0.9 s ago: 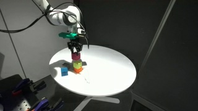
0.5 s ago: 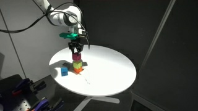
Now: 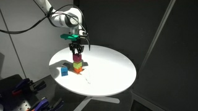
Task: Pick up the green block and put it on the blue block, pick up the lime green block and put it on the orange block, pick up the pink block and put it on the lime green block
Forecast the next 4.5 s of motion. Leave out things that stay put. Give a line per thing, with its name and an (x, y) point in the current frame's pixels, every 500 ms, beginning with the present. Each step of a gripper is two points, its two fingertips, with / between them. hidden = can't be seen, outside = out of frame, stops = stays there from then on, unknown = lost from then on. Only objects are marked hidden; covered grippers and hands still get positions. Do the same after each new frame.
gripper: (79, 57)/(74, 56) (80, 58)/(75, 57) (80, 58)/(76, 57) (80, 59)/(76, 57) (82, 58)/(74, 56) (80, 56)/(72, 54) (75, 53)/(66, 52) (69, 53)/(61, 51) (67, 52)/(59, 49) (65, 51)/(56, 48)

